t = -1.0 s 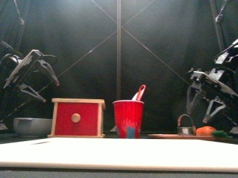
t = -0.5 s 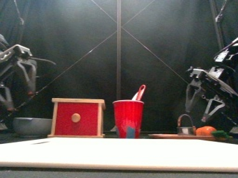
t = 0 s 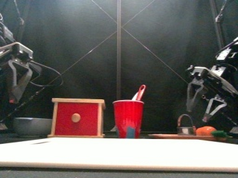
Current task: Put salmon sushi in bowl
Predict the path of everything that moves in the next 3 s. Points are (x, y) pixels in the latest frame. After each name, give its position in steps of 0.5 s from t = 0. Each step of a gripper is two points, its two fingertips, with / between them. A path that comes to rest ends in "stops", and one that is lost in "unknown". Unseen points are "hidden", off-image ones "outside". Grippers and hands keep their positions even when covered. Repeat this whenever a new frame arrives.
salmon sushi piece: hidden hidden hidden (6, 103) (13, 103) (26, 103) (36, 103)
left gripper: (12, 102)/(0, 113) outside outside (8, 100)/(1, 104) (16, 99)/(8, 104) (31, 99)/(19, 105) (42, 99)/(29, 106)

